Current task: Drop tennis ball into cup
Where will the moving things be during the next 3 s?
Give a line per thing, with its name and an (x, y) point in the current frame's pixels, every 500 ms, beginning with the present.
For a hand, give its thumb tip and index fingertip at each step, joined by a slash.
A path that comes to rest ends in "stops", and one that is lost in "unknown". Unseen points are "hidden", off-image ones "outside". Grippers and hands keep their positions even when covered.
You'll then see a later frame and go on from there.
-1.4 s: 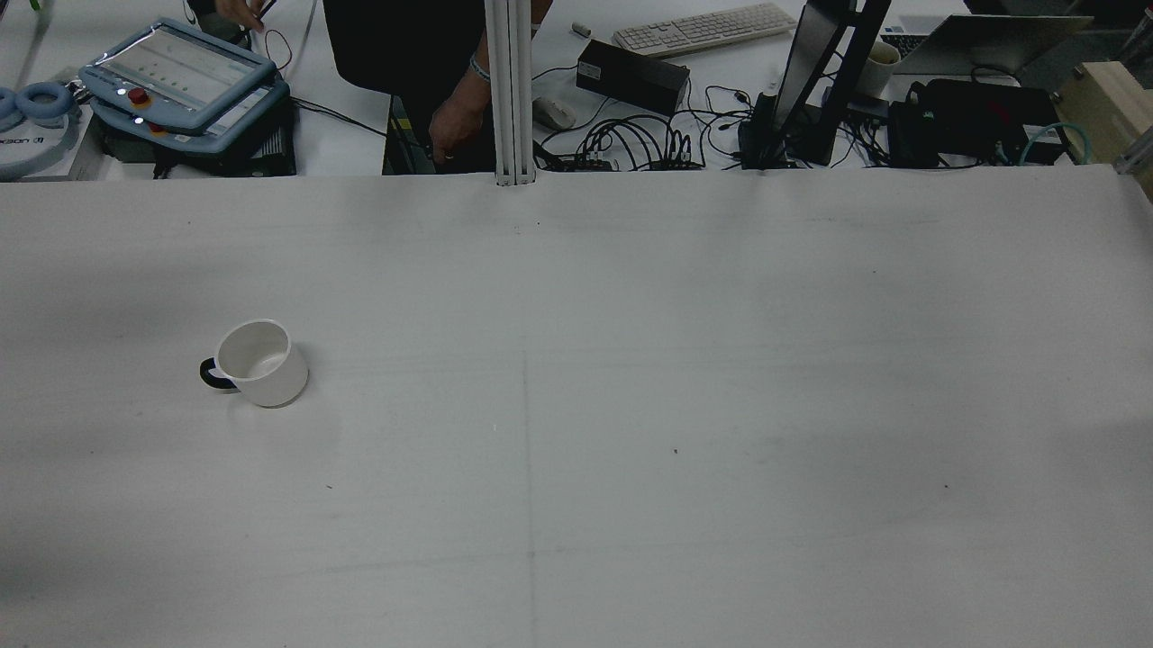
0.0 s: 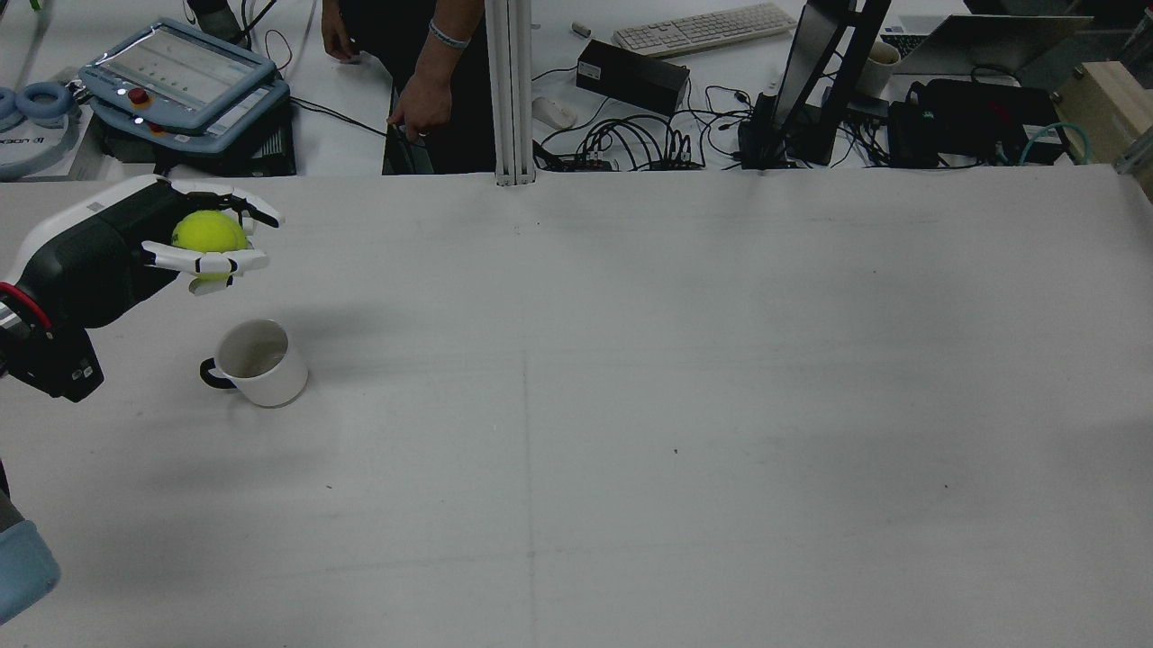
yellow tennis ball: (209, 247) (196, 262) (186, 269) (202, 297) (252, 352) (259, 360) (259, 360)
five-fingered robot hand: (267, 259)/(281, 223) (250, 272)/(266, 236) (240, 280)/(258, 243) (238, 292)/(256, 200) (232, 296)/(250, 197) outside outside
human hand on the right: (398, 113)/(391, 124) (409, 112)/(398, 121) (411, 112)/(400, 121) (418, 112)/(409, 121) (420, 113)/(415, 125) stops

